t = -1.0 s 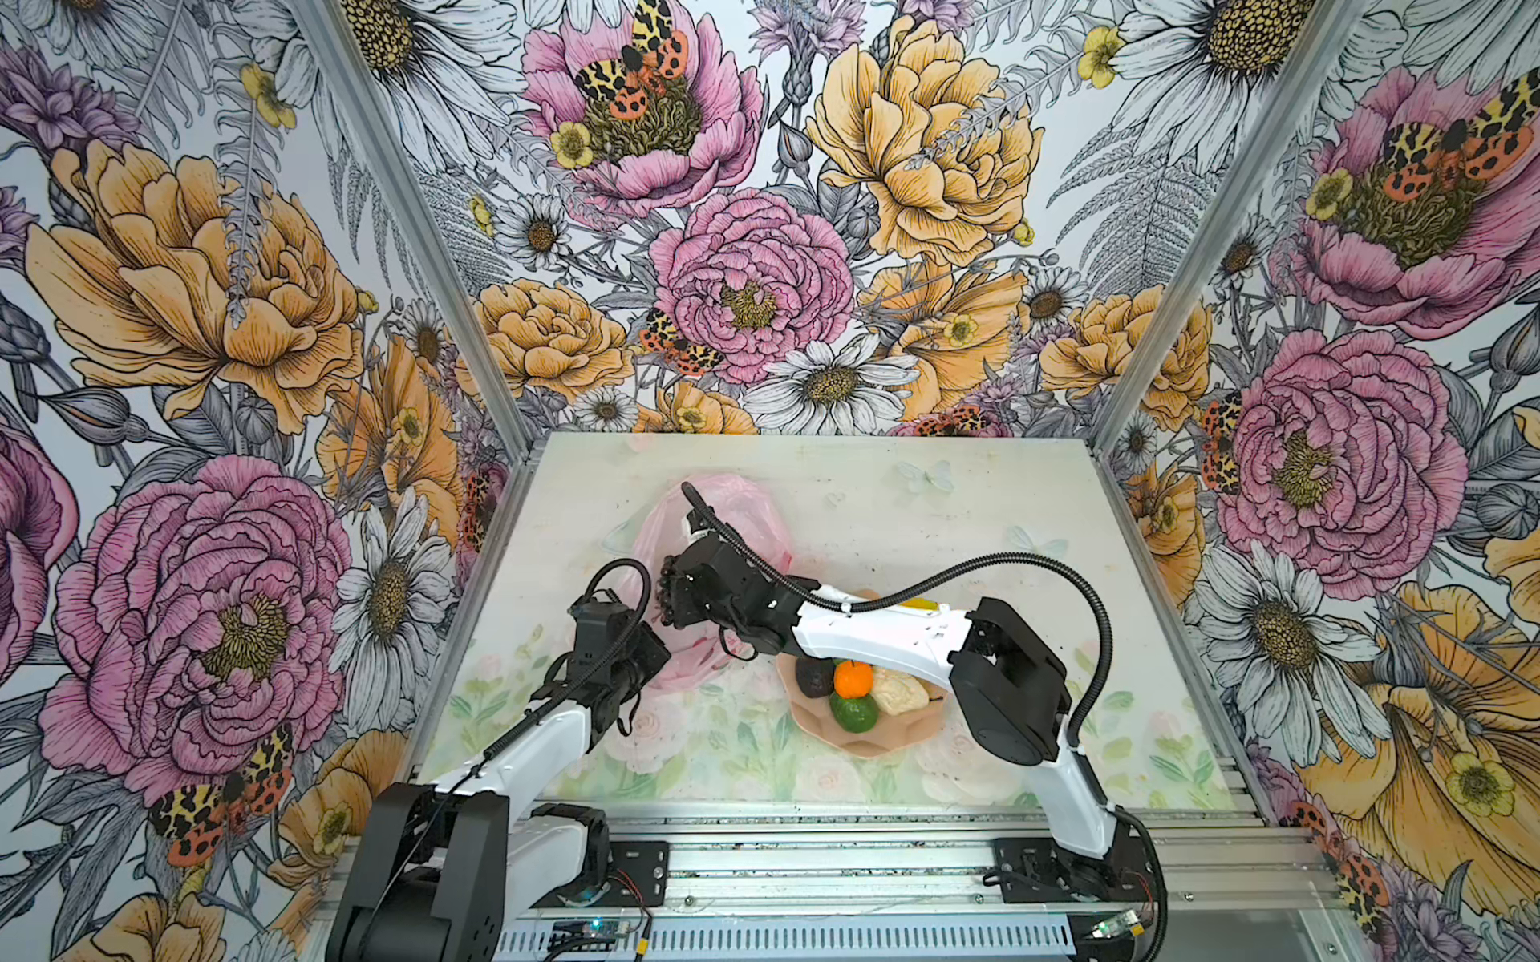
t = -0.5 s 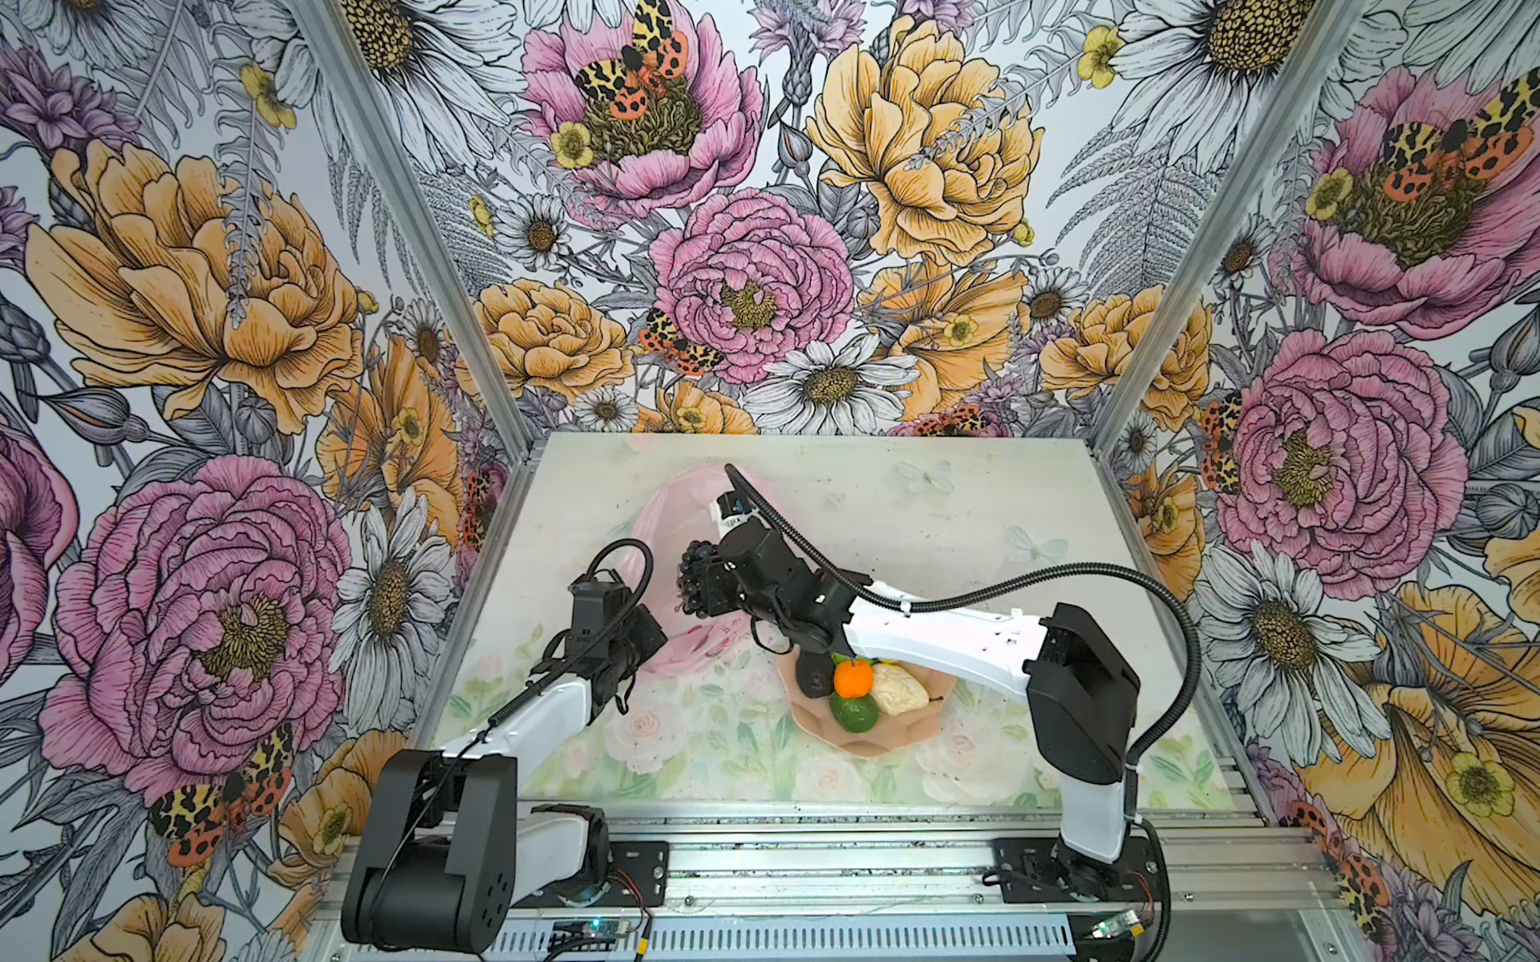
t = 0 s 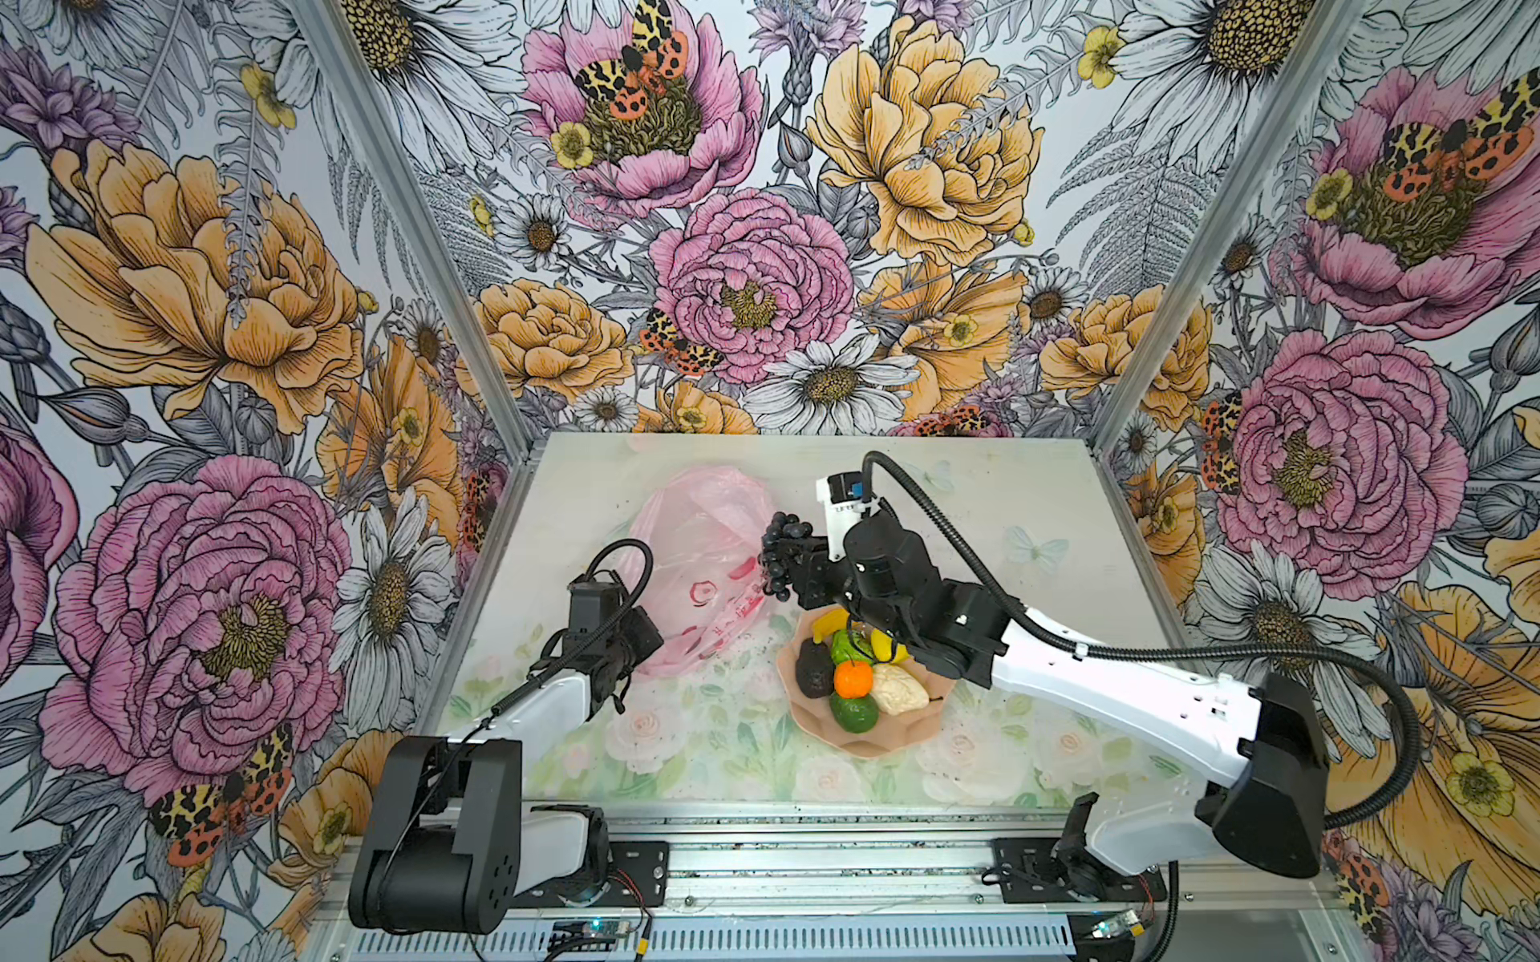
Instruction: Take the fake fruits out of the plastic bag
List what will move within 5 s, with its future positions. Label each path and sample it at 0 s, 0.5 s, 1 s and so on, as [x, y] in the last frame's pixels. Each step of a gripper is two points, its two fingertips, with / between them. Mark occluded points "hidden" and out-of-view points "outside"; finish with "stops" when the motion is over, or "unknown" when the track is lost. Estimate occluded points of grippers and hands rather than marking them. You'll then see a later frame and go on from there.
dark grape bunch: [792, 556] [878, 596] [918, 646] [926, 670] [919, 683] stops
pink plastic bag: [705, 565] [705, 563] [705, 561] [705, 560] [705, 560] [705, 560] [705, 560] [705, 560] [708, 558] [733, 537] [798, 488]
robot's left gripper: [646, 632]/[647, 631] [645, 627]/[647, 627] [644, 624]/[645, 623] [643, 623]/[644, 623] [643, 623]/[644, 623] [643, 623]/[644, 623] [643, 623]/[644, 623] [643, 623]/[644, 623] [643, 624]/[645, 623] [676, 592]/[678, 591] [740, 517]/[741, 516]
robot's right gripper: [782, 545]/[798, 542] [876, 580]/[891, 578] [913, 635]/[929, 634] [922, 659]/[937, 659] [912, 681]/[929, 681] [904, 692]/[926, 694] [890, 703]/[922, 707] [884, 700]/[932, 706] [898, 690]/[957, 698] [944, 632]/[1005, 647] [971, 629]/[1030, 652]

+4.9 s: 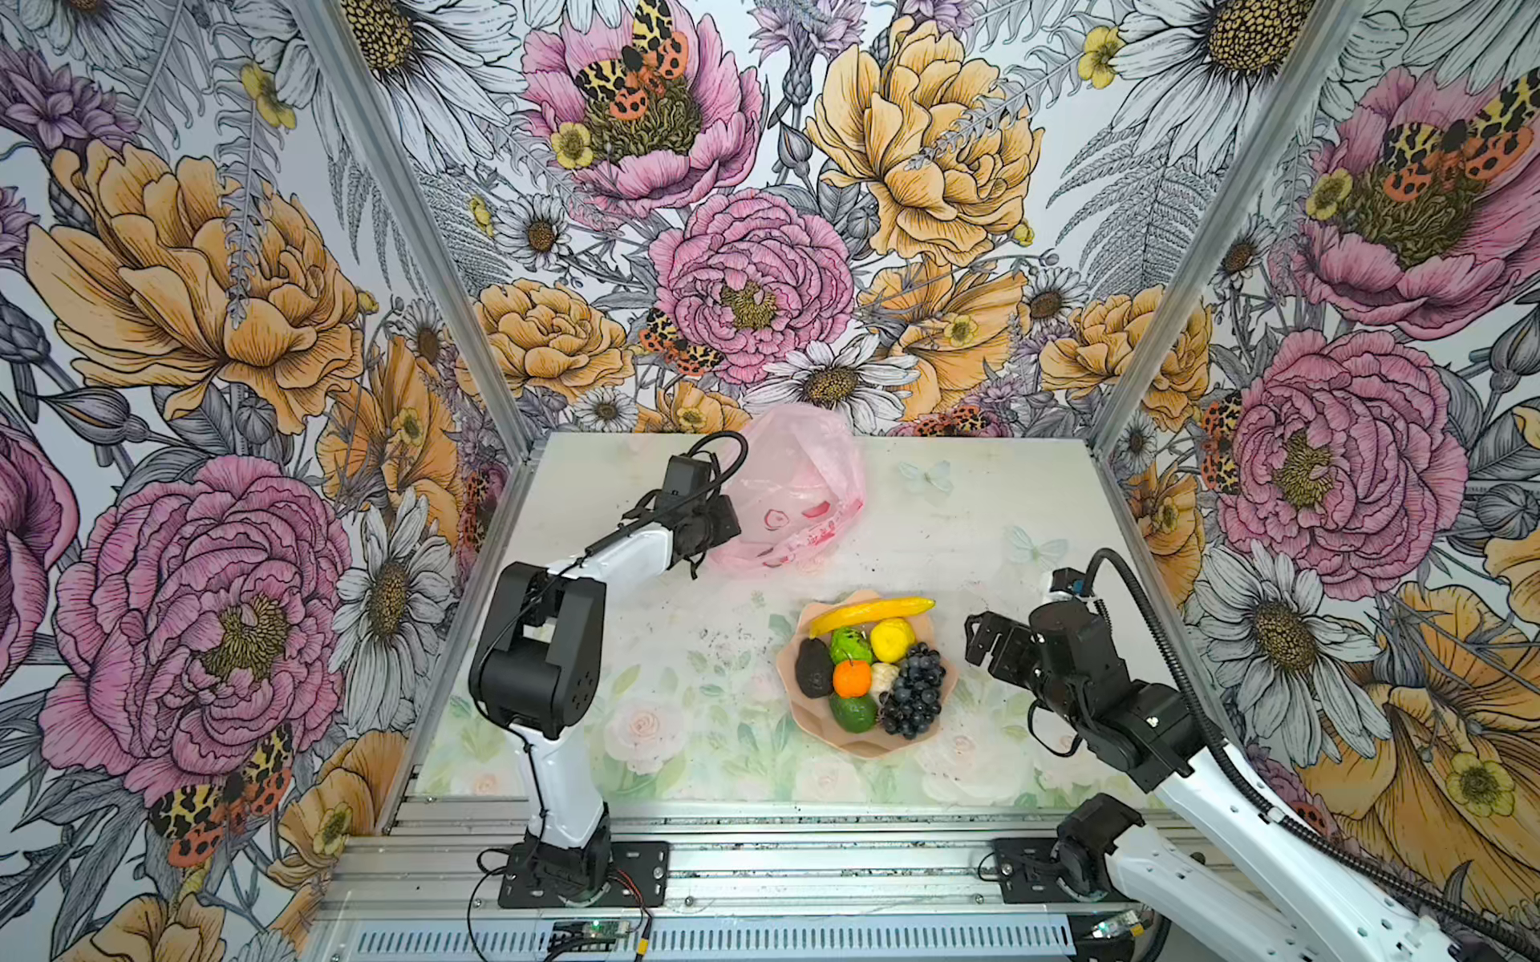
dark grape bunch: [912, 690] [912, 690] [912, 690] [909, 689] [905, 688] [898, 688] [883, 683] stops
pink plastic bag: [789, 491] [835, 476] stops
peach scalloped bowl: [866, 673] [866, 673] [866, 673] [862, 672] [857, 671] [849, 669] [833, 666] stops
yellow banana: [869, 613] [869, 613] [869, 613] [865, 612] [859, 611] [852, 608] [833, 606] stops
yellow lemon: [893, 640] [893, 640] [893, 640] [889, 639] [883, 637] [876, 635] [859, 633] stops
bumpy light green fruit: [852, 647] [852, 647] [852, 647] [848, 646] [842, 645] [835, 645] [818, 642] stops
small orange: [854, 681] [854, 681] [854, 681] [850, 680] [845, 678] [837, 676] [821, 676] stops
dark avocado: [813, 669] [813, 669] [813, 669] [810, 668] [806, 666] [799, 666] [782, 666] stops
dark green lime: [854, 712] [854, 712] [854, 712] [851, 711] [847, 709] [840, 707] [825, 707] stops
beige pear: [900, 690] [900, 690] [900, 690] [896, 688] [890, 685] [883, 683] [866, 681] stops
robot's left gripper: [727, 524]/[728, 524] [777, 511]/[788, 508] [748, 505]/[794, 495] [721, 554]/[771, 540] [711, 578]/[761, 564] [677, 594]/[727, 575] [660, 603]/[709, 581] [652, 603]/[703, 581] [621, 602]/[677, 576] [565, 575]/[629, 553] [570, 570]/[633, 562]
robot's right gripper: [968, 622]/[1029, 644] [963, 649]/[1016, 678] [938, 653]/[982, 683] [917, 650]/[955, 681] [901, 645]/[937, 675] [884, 648]/[920, 677] [866, 644]/[902, 671] [873, 637]/[908, 665] [941, 593]/[979, 622] [1008, 561]/[1072, 581] [1008, 563]/[1071, 570]

